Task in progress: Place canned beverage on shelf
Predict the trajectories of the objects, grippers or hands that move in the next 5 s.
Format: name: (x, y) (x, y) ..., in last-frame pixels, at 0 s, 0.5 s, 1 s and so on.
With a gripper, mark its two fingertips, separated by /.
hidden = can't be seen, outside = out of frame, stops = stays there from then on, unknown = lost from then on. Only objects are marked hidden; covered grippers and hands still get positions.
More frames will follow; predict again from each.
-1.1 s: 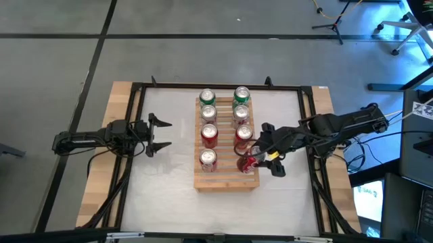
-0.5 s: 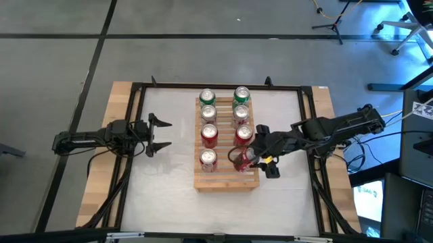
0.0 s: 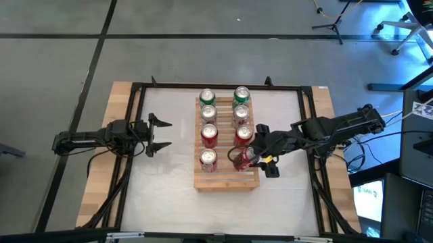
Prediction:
robot's right gripper: (249, 165)/(247, 149) (250, 166)/(247, 150) (250, 166)/(247, 150) (250, 166)/(247, 150) (250, 167)/(247, 151) (250, 170)/(247, 149) (251, 169)/(247, 149) (254, 168)/(251, 148) (264, 156)/(264, 139) (275, 136)/(275, 134) (275, 134)/(275, 134)

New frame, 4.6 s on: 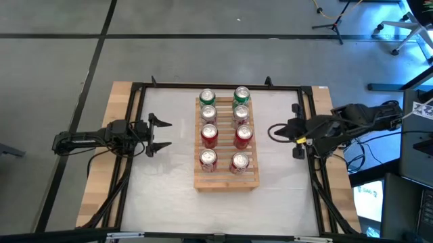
robot's right gripper: (275, 133)/(275, 133) (278, 133)/(278, 133) (284, 132)/(284, 132) (278, 131)/(278, 131) (274, 131)/(274, 131) (269, 133)/(269, 133) (268, 137)/(268, 137) (268, 137)/(268, 137) (271, 134)/(271, 134) stops

